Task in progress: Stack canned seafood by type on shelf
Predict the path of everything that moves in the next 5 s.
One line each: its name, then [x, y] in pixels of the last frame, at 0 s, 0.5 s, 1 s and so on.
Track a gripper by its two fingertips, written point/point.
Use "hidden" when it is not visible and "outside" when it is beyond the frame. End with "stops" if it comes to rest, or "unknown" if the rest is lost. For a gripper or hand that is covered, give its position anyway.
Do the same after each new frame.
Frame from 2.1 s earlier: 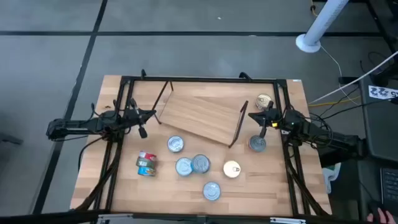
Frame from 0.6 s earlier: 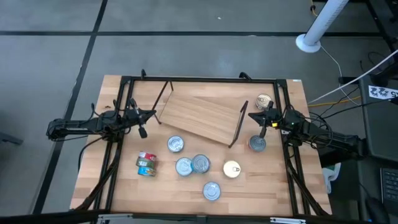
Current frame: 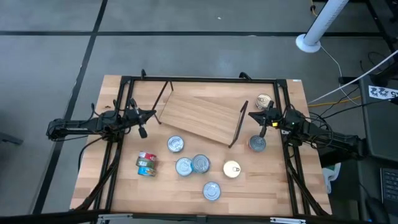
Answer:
robot's left gripper: [157, 112]/[157, 112] [157, 112]/[157, 112] [154, 110]/[154, 110] [157, 113]/[157, 113] [172, 120]/[170, 128] [201, 145]/[198, 157] [208, 167]/[203, 179] [203, 173]/[197, 181] [202, 171]/[197, 178] [201, 168]/[195, 175] [201, 167]/[195, 174]

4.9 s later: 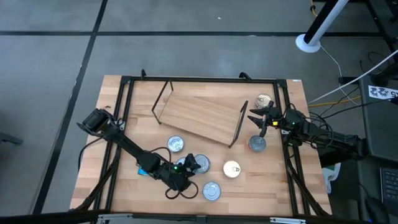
silver-topped seafood can: [200, 164] [201, 164] [203, 164] [203, 164] [204, 163] [203, 162] [203, 162] [202, 161] [203, 160] [205, 153] [208, 139]
robot's left gripper: [201, 167]/[195, 174] [201, 168]/[195, 174] [202, 166]/[197, 173] [201, 167]/[197, 172] [199, 170]/[198, 171] [199, 170]/[199, 170] [199, 170]/[199, 170] [199, 170]/[199, 170] [201, 169]/[201, 169] [204, 161]/[204, 161] [208, 147]/[208, 147]
robot's right gripper: [247, 117]/[249, 111] [247, 117]/[249, 111] [247, 117]/[249, 111] [247, 117]/[249, 111] [248, 122]/[249, 116] [253, 120]/[253, 113] [255, 122]/[254, 114] [251, 117]/[251, 108] [242, 117]/[241, 109] stops

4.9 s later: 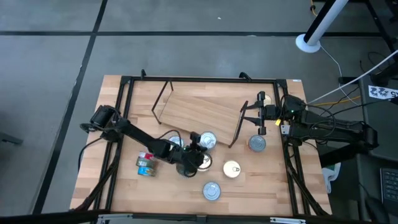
silver-topped seafood can: [208, 141] [210, 131] stops
blue-labeled seafood can: [185, 166] [185, 162] [186, 159] stops
robot's left gripper: [207, 149]/[207, 149] [209, 138]/[209, 138] [209, 136]/[209, 136] [210, 134]/[209, 138] [213, 135]/[213, 140] [202, 157]/[201, 163] [185, 166]/[185, 171] [183, 163]/[182, 169] [184, 164]/[183, 169] [184, 165]/[184, 165] [187, 166]/[187, 166]

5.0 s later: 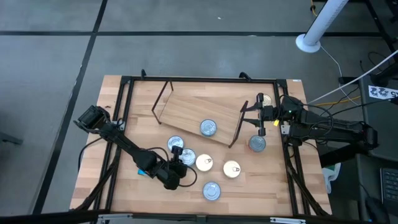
blue-labeled seafood can: [187, 157] [188, 156] [189, 154] [190, 152] [192, 145] [195, 138] [200, 128] [205, 123] stops
robot's left gripper: [187, 166]/[187, 166] [189, 164]/[189, 164] [189, 163]/[189, 163] [190, 160]/[190, 160] [194, 152]/[194, 152] [195, 146]/[195, 146] [198, 136]/[198, 136] [206, 130]/[206, 130] [208, 133]/[208, 133] stops

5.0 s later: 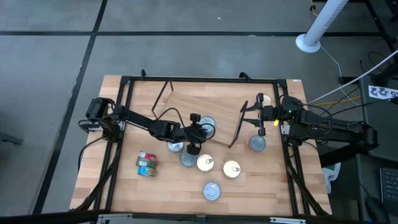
robot's left gripper: [208, 131]/[207, 134] [207, 132]/[207, 139] [188, 145]/[189, 151] [174, 149]/[175, 155] [174, 149]/[174, 155] [174, 148]/[174, 154] [176, 148]/[176, 154] [176, 149]/[176, 149] [177, 149]/[177, 149] [177, 148]/[177, 148] [180, 149]/[180, 149]

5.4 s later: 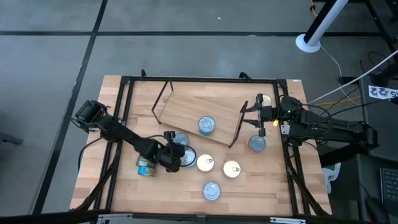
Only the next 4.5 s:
silver pull-tab can: [181, 141] [183, 138] [185, 134] [185, 124] [189, 123] stops
robot's left gripper: [182, 148]/[182, 148] [183, 148]/[183, 148] [186, 142]/[186, 142] [187, 132]/[187, 132] [192, 129]/[192, 129] [192, 130]/[192, 130] [192, 127]/[192, 130] [194, 130]/[195, 134] [194, 146]/[195, 151] [192, 160]/[191, 170]

